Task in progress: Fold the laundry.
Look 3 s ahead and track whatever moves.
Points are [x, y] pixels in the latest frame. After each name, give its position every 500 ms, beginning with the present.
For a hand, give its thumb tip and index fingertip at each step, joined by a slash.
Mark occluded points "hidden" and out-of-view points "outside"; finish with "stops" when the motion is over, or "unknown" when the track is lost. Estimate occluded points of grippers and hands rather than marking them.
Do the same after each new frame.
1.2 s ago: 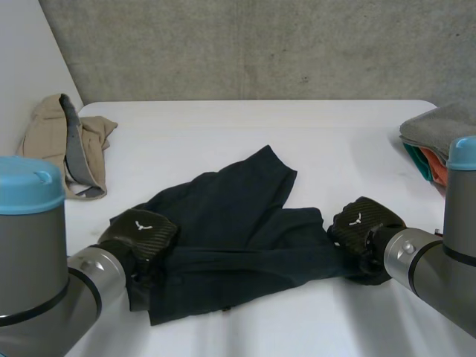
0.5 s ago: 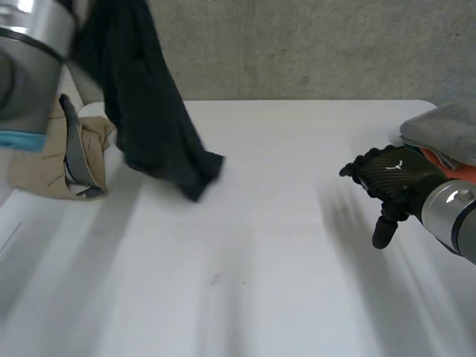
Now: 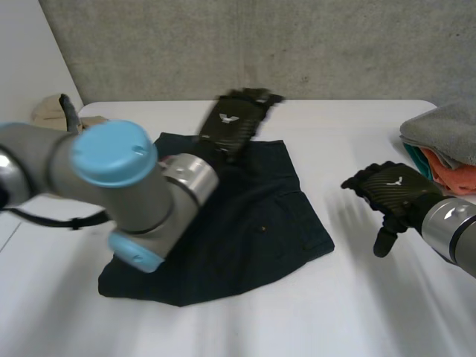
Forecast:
dark navy shorts: [214, 219] [214, 219] [211, 216] [201, 141] [219, 165] [238, 188] [253, 207]
left robot hand: [253, 167]/[284, 99] [141, 303]/[152, 275] [128, 286]/[141, 264] [93, 97]/[113, 74] [122, 176]/[142, 145] [152, 255]/[171, 215] [176, 318]/[195, 271]
right robot hand: [380, 253]/[342, 187] [326, 270]/[303, 242] [316, 244]/[299, 227] [364, 134]/[348, 115] [364, 185]/[344, 158] [363, 236]/[340, 200] [363, 277]/[336, 234]

